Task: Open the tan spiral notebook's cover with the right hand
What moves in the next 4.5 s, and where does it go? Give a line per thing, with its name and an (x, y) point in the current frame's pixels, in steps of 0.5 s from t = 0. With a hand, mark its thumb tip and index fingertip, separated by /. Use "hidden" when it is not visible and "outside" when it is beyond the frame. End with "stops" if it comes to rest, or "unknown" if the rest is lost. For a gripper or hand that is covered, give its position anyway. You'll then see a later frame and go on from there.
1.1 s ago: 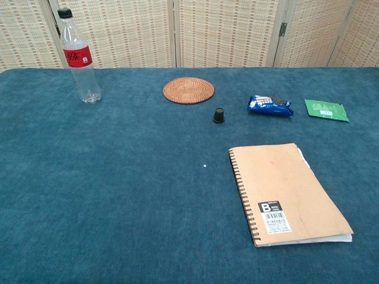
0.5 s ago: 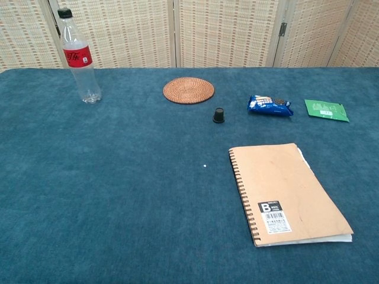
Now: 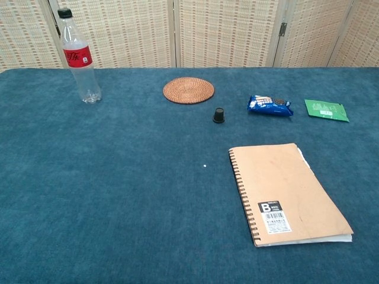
tan spiral notebook: (284, 194) (284, 194) (284, 194) (282, 194) (274, 193) (254, 188) (233, 185) (203, 198) (205, 202) (205, 202)
five-fingered robot hand: outside (342, 171)/(311, 122) (323, 176)/(293, 131) (316, 180)/(289, 136) (307, 175)/(281, 128) (285, 161)/(254, 109) (234, 141)/(199, 84) (173, 139)/(144, 85) (198, 130)/(171, 78) outside

